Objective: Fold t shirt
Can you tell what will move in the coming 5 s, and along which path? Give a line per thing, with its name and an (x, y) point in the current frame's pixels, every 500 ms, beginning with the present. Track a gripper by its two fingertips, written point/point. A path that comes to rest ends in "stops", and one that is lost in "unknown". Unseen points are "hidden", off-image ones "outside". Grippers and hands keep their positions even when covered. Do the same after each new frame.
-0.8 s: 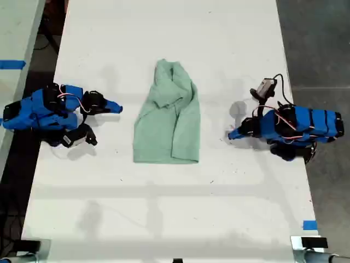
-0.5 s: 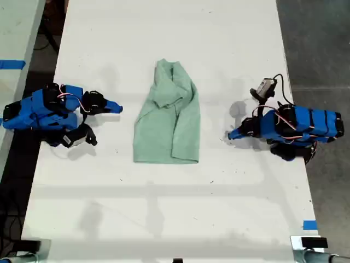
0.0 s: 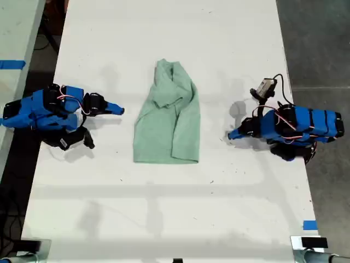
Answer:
robot's left gripper: (124, 113)/(124, 113) (125, 125)/(132, 126) (132, 136)/(141, 137) (137, 139)/(141, 139) (135, 136)/(136, 136) (162, 138)/(162, 138) (171, 138)/(184, 141) (152, 112)/(152, 112) (126, 119)/(126, 118) stops

